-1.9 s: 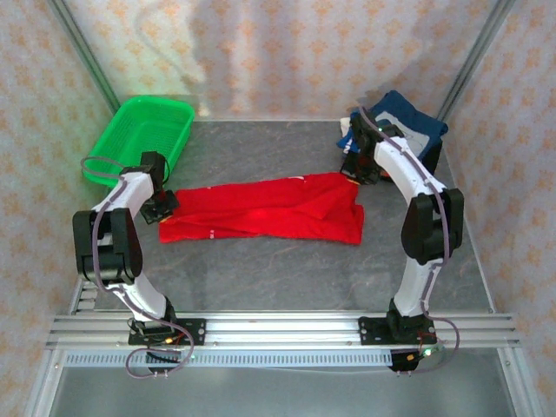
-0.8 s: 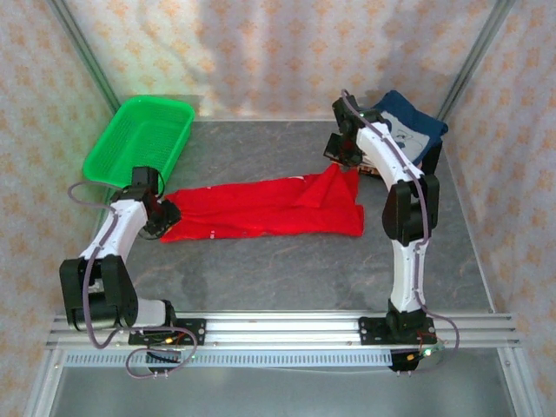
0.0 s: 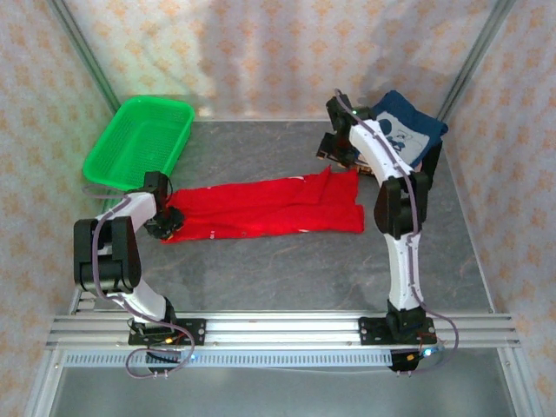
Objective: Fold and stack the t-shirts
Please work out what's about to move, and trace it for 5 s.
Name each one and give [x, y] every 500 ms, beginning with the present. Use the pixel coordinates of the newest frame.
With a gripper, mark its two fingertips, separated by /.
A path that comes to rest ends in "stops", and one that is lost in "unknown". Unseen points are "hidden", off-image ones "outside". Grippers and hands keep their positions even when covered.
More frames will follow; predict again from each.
red t-shirt with bear print: [266, 207] [266, 207] [266, 207] [273, 225] [272, 232] stops
robot's left gripper: [172, 232]/[178, 228] [172, 233]/[178, 229] [171, 234]/[177, 230] [171, 242]/[177, 237] [167, 256]/[183, 244] [173, 220]/[192, 208] [176, 214]/[196, 204] [174, 214]/[195, 204] [173, 214]/[194, 204] [171, 216]/[192, 207] [171, 227]/[193, 218]
robot's right gripper: [319, 156]/[334, 160] [345, 212]/[360, 218] [353, 220]/[353, 220] [373, 241]/[373, 241] [367, 236]/[381, 243] [328, 220]/[340, 227] [321, 228]/[327, 232] [321, 230]/[328, 235] [323, 232]/[324, 233] [309, 215]/[309, 215] [290, 205]/[290, 205]

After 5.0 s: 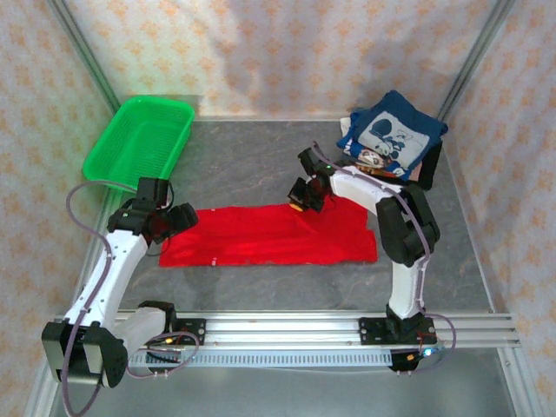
red t-shirt with bear print: [271, 234] [271, 234] [271, 234] [258, 219] [245, 204] [256, 202] [265, 204] [263, 206] [264, 207] [273, 215] [278, 218]
robot's left gripper: [171, 228]/[193, 218] [172, 235]/[193, 226] [183, 242]/[204, 236] [184, 242]/[200, 236] [187, 244]/[203, 236] [224, 248]/[239, 240] [248, 271]/[266, 260] [191, 233]/[211, 218] [158, 205]/[185, 190] [175, 218]/[205, 203] [212, 270]/[241, 259]
robot's right gripper: [290, 205]/[290, 205] [291, 197]/[307, 205] [325, 232]/[344, 242] [319, 218]/[335, 227] [288, 163]/[305, 170] [279, 138]/[296, 148] [292, 124]/[313, 132] [267, 222]/[286, 228] [236, 263]/[239, 264] [279, 282]/[283, 282] [283, 278]/[300, 278]

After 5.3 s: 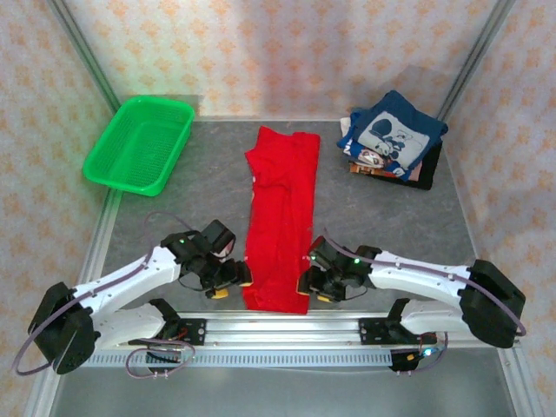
robot's left gripper: [229, 292]/[249, 285] [238, 304]/[253, 299] [246, 303]/[257, 299] [254, 294]/[255, 294] [244, 291]/[245, 291] [238, 287]/[238, 287] [230, 283]/[231, 283] [232, 281]/[232, 281] [231, 268]/[231, 268] [235, 244]/[235, 244] [243, 223]/[243, 223]
robot's right gripper: [298, 294]/[314, 297] [293, 300]/[308, 303] [292, 301]/[303, 303] [293, 299]/[293, 299] [293, 301]/[293, 301] [289, 297]/[289, 297] [289, 292]/[289, 292] [289, 292]/[289, 292] [288, 276]/[288, 276] [293, 252]/[293, 252] [296, 237]/[296, 237]

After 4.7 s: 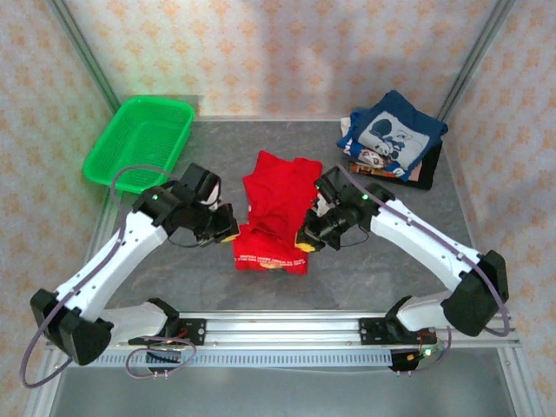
robot's left gripper: [238, 234]/[238, 234] [246, 219]/[247, 219] [249, 211]/[249, 211] [252, 207]/[252, 207] [252, 206]/[252, 206] [254, 204]/[255, 203] [243, 175]/[258, 169] [233, 219]/[248, 213] [228, 237]/[242, 231] [238, 227]/[244, 225] [253, 213]/[256, 212]
robot's right gripper: [294, 246]/[294, 246] [298, 235]/[298, 235] [298, 229]/[298, 229] [299, 228]/[299, 228] [300, 225]/[300, 225] [297, 217]/[304, 221] [298, 204]/[303, 207] [286, 228]/[286, 228] [295, 205]/[295, 205] [296, 201]/[296, 201] [296, 221]/[296, 221]

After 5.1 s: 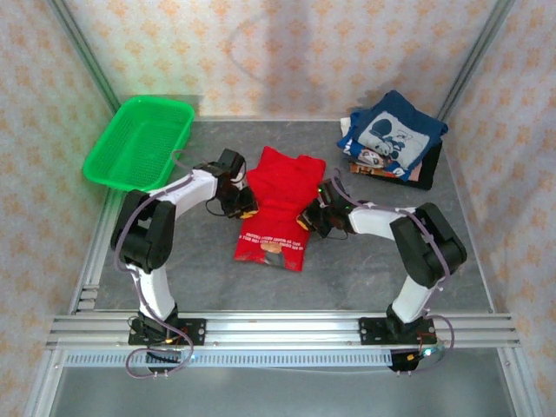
red t-shirt with bear print: [279, 209] [281, 205] [281, 205] [281, 205] [281, 205] [281, 205] [279, 202] [277, 215] [267, 239] [264, 231] [265, 217]
robot's left gripper: [254, 213]/[257, 211] [258, 189]/[261, 187] [236, 188]/[251, 179] [231, 254]/[247, 246] [238, 256]/[252, 247] [241, 256]/[252, 248] [252, 247]/[253, 247] [247, 261]/[247, 261] [234, 288]/[234, 288] [237, 266]/[237, 266] [242, 228]/[242, 228]
robot's right gripper: [296, 221]/[296, 221] [298, 203]/[299, 204] [298, 192]/[310, 205] [293, 260]/[310, 270] [291, 262]/[306, 272] [287, 258]/[301, 267] [292, 252]/[292, 252] [296, 264]/[296, 264] [288, 299]/[288, 299] [289, 259]/[289, 259] [291, 217]/[291, 217]

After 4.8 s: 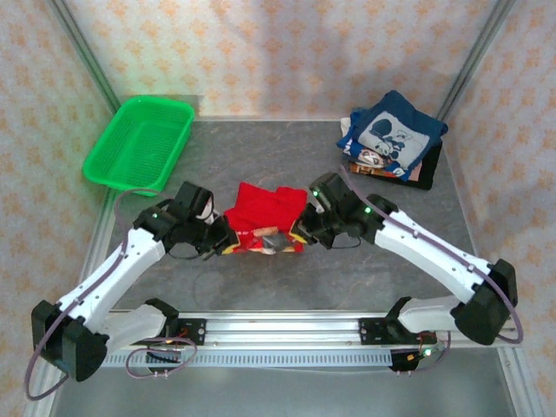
red t-shirt with bear print: [265, 219] [266, 214] [267, 210] [267, 208] [267, 207] [267, 207] [266, 205] [274, 194] [289, 176] [319, 136] [348, 111]
robot's left gripper: [239, 245]/[239, 245] [244, 212]/[244, 212] [245, 199]/[245, 199] [248, 195]/[253, 190] [225, 165]/[238, 154] [217, 189]/[233, 179] [202, 176]/[220, 169] [196, 174]/[214, 166] [191, 159]/[210, 153] [181, 117]/[204, 112] [166, 70]/[199, 66]
robot's right gripper: [290, 234]/[290, 234] [291, 204]/[291, 204] [291, 196]/[291, 196] [288, 189]/[295, 195] [298, 173]/[311, 184] [291, 207]/[311, 215] [279, 196]/[298, 202] [282, 195]/[283, 195] [297, 153]/[297, 153] [319, 111]/[319, 111] [350, 96]/[350, 96]

